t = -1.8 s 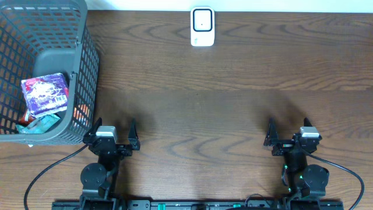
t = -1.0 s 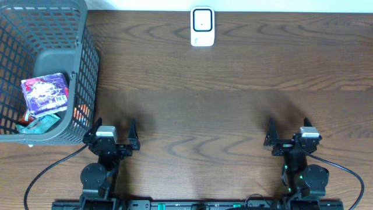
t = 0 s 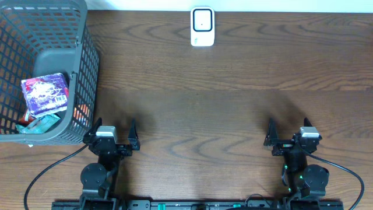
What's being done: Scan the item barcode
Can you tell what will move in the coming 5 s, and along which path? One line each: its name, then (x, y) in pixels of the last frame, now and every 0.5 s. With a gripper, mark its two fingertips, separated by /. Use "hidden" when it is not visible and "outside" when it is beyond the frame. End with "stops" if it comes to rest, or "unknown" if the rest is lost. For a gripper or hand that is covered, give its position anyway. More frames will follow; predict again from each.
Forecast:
purple square packet: (45, 94) (45, 94) (45, 94) (45, 94) (45, 94) (45, 94) (45, 94) (47, 94) (48, 94) (47, 93) (21, 48)
robot's left gripper: (102, 118)/(133, 119) (104, 117)/(134, 119) (121, 117)/(147, 144) (31, 45)/(77, 36) outside/(23, 59) (25, 84)/(54, 71) (36, 100)/(61, 88) (33, 88)/(60, 73) (48, 93)/(74, 80) (58, 94)/(60, 93) (27, 53)/(28, 52)

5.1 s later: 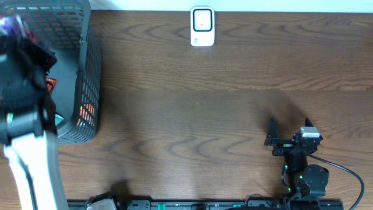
purple square packet: (15, 36) (133, 35) (197, 83) (203, 94) stops
teal wrapped snack: (43, 124) (43, 124) (43, 124) (43, 124) (43, 124) (43, 124) (43, 124) (43, 124) (43, 123) (40, 112) (31, 60)
robot's left gripper: (25, 45)/(27, 44) (138, 40)/(140, 40) (194, 80)/(202, 79) (160, 43)/(187, 42) outside/(27, 47) (27, 103)/(53, 92) (34, 128)/(56, 114) (42, 128)/(62, 113) (40, 124)/(57, 108) (48, 121)/(50, 120) (22, 68)/(23, 67)

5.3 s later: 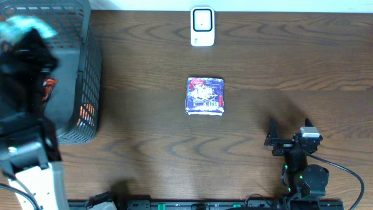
teal wrapped snack: (26, 29) (91, 61) (157, 93) (170, 99) stops
red snack bar: (40, 100) (40, 100) (40, 100) hidden hidden hidden hidden hidden (44, 100) (52, 87) (72, 59)
robot's left gripper: (42, 29)/(44, 28) (171, 57)/(173, 58) (172, 90)/(176, 94) (179, 77)/(186, 84) (50, 26)/(90, 25) (8, 72)/(43, 57) (14, 84)/(48, 77) (26, 105)/(56, 100) (34, 107)/(57, 103) (53, 106)/(54, 106) (50, 41)/(51, 40)

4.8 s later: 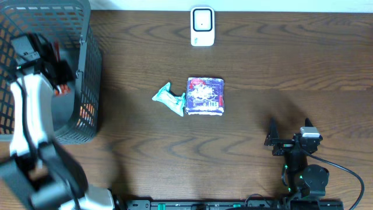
red snack bar: (59, 70) (92, 43) (116, 49) (136, 77) (147, 94) stops
robot's left gripper: (59, 71)/(60, 71) (78, 26)/(79, 26) (146, 61)/(147, 61) (148, 87)/(149, 87) (135, 84)/(157, 82) (40, 25)/(72, 9) outside/(16, 48) (18, 82)/(45, 65) (51, 106)/(76, 94) (71, 119)/(90, 108) (70, 102)/(72, 101)

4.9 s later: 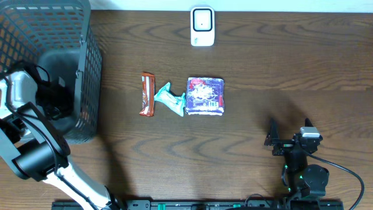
small orange packet: hidden (16, 28) (25, 17) (116, 46) (153, 79) (156, 84) stops
robot's left gripper: (78, 111)/(80, 110) (12, 31)/(14, 30) (5, 15)/(7, 14) (118, 35)/(119, 35) (155, 73)/(158, 73) (139, 74)/(154, 72) (101, 78)/(138, 73) (100, 92)/(137, 87) stops
robot's right gripper: (272, 119)/(304, 119) (272, 119)/(304, 119) (272, 119)/(304, 119) (272, 119)/(304, 119) (272, 119)/(304, 119) (272, 119)/(304, 119) (272, 119)/(304, 119) (274, 116)/(306, 117) (267, 136)/(291, 113) (262, 83)/(293, 75) (238, 82)/(257, 85)

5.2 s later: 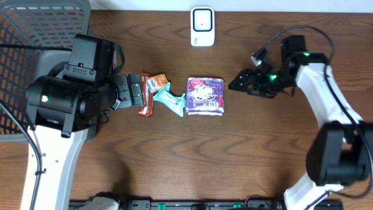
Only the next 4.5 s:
purple square packet: (205, 96) (205, 96) (205, 96) (205, 96) (215, 100) (231, 95) (242, 91) (228, 93) (219, 94) (216, 89)
robot's right gripper: (230, 86)/(247, 92) (222, 85)/(236, 91) (223, 85)/(240, 88) (209, 90)/(223, 92) (224, 94)/(224, 94) (269, 74)/(270, 74) (217, 78)/(236, 77) (210, 63)/(239, 62) (228, 77)/(250, 75) (223, 96)/(223, 96)

